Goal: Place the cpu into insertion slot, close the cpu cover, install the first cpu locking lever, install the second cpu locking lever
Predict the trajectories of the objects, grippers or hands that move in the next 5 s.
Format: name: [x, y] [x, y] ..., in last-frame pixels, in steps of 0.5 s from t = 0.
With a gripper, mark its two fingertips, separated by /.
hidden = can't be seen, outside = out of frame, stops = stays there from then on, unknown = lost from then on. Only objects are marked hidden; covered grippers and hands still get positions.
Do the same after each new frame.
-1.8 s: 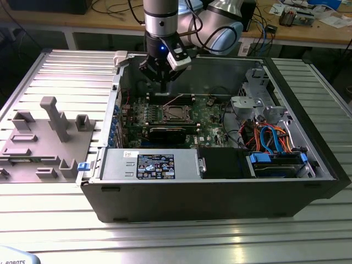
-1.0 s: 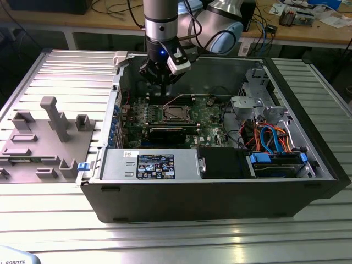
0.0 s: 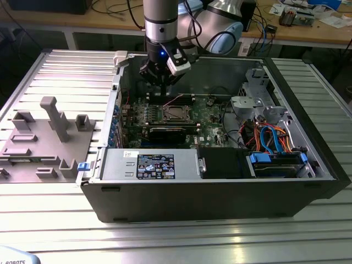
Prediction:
gripper: [164, 95]/[163, 95] [163, 96]/[163, 96] [163, 96]/[163, 96] [163, 97]/[163, 97] [163, 98]/[163, 98] [164, 98]/[164, 98] [166, 99]/[166, 99] [168, 101]/[168, 101] [171, 102]/[170, 102] [173, 103]/[173, 103] [176, 105]/[176, 105]

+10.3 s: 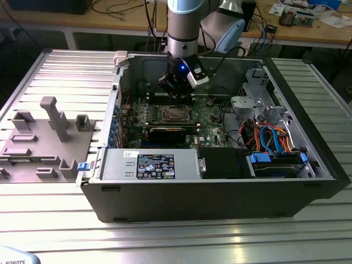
metal cpu locking lever: [175, 106] [174, 103] [173, 100] [171, 97] [170, 97] [169, 97] [171, 98] [173, 99] stops
gripper: [178, 102]/[178, 102] [176, 99]/[176, 99] [173, 99]/[173, 99] [172, 96]/[172, 96] [172, 93]/[172, 93] [173, 89]/[172, 89] [173, 85]/[173, 85] [173, 85]/[172, 85] [171, 88]/[170, 88] [170, 92]/[170, 92] [170, 95]/[170, 95]

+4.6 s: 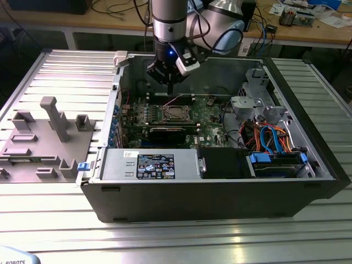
gripper: [170, 93]/[170, 93] [170, 95]/[170, 95] [170, 97]/[170, 97] [170, 98]/[169, 98] [170, 100]/[169, 100] [170, 100]/[170, 100] [171, 101]/[171, 101] [174, 103]/[174, 103] [176, 104]/[176, 104] stops

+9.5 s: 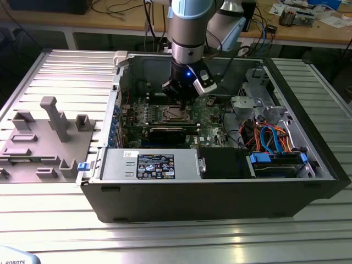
gripper: [183, 108]/[182, 109] [183, 106]/[183, 106] [183, 104]/[183, 104] [184, 103]/[184, 103] [185, 107]/[184, 107] [185, 104]/[185, 104] [186, 98]/[186, 98] [185, 96]/[185, 96] stops

